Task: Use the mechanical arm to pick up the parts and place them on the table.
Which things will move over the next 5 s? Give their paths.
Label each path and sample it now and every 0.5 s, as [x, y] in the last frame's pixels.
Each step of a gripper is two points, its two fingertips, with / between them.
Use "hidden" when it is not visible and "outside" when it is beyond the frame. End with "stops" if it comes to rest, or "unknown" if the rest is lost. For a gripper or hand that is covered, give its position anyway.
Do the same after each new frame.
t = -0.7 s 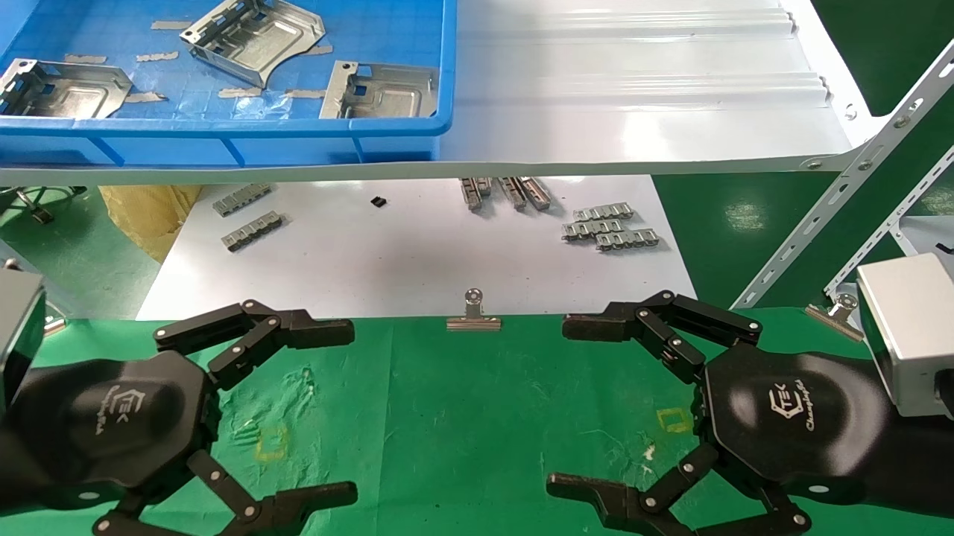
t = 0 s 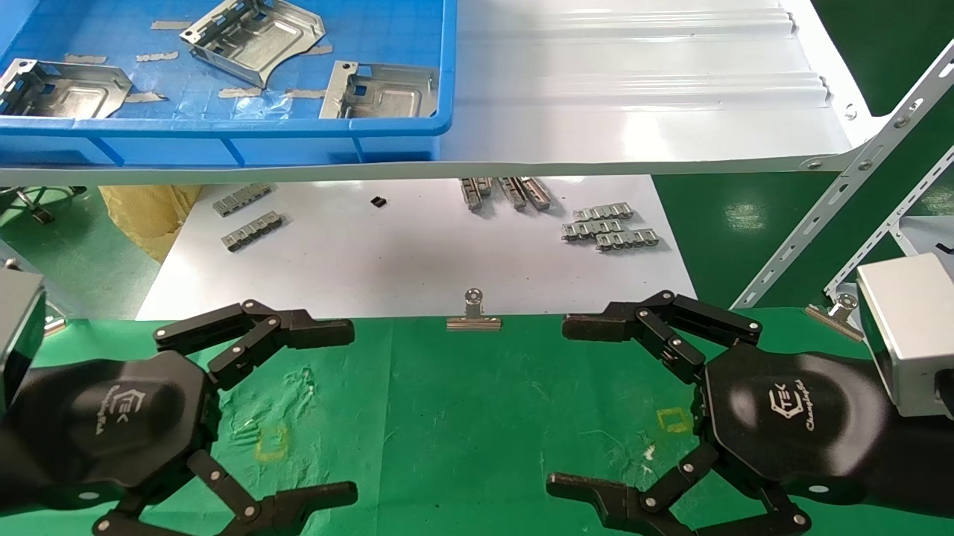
stamped metal bracket: [253, 36] [253, 36] [253, 36] [253, 36] [253, 36] [253, 36] [253, 36] [253, 36] [248, 33] [242, 18] [249, 25]
robot's left gripper: [337, 486]/[336, 352] [337, 486]/[336, 352] [337, 486]/[336, 352] [337, 486]/[336, 352] [338, 475]/[336, 344] [333, 212]/[302, 120] [243, 5]/outside [236, 20]/outside [232, 22]/[189, 3] [215, 7]/outside outside
robot's right gripper: [555, 488]/[563, 330] [555, 488]/[563, 330] [555, 488]/[563, 330] [555, 488]/[563, 330] [551, 481]/[559, 334] [537, 451]/[544, 353] [529, 416]/[532, 381] [529, 405]/[530, 391] [530, 424]/[534, 374] [540, 460]/[548, 347] [553, 484]/[561, 332]

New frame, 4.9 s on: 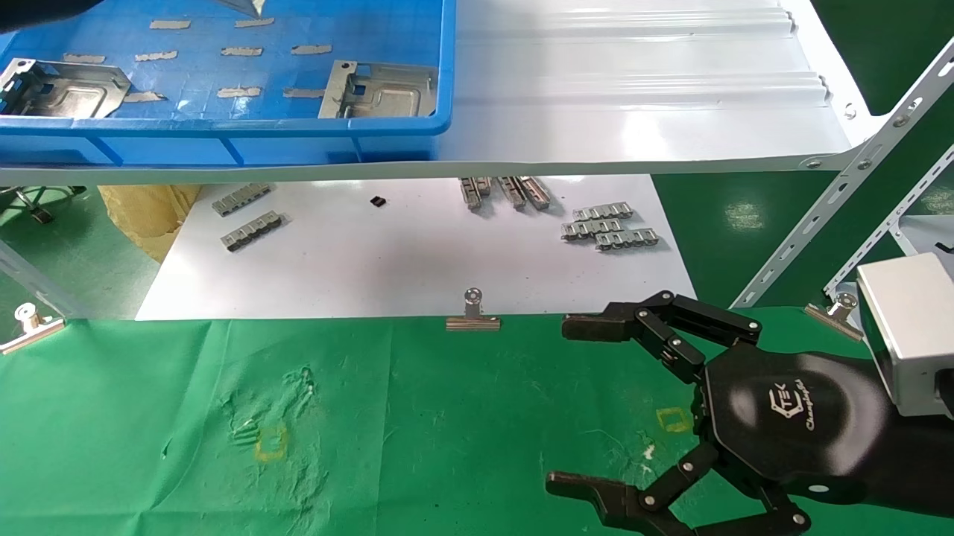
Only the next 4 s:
stamped metal bracket: [238, 0] [290, 125] [312, 276] [290, 433] [275, 440] stops
robot's left gripper: outside [300, 37]/[294, 24] [299, 247]/[297, 235] [293, 382]/[294, 372] [279, 404]/[280, 394] [276, 373]/[275, 352] [276, 367]/[266, 322] [280, 372]/[265, 308] [297, 364]/[279, 291]

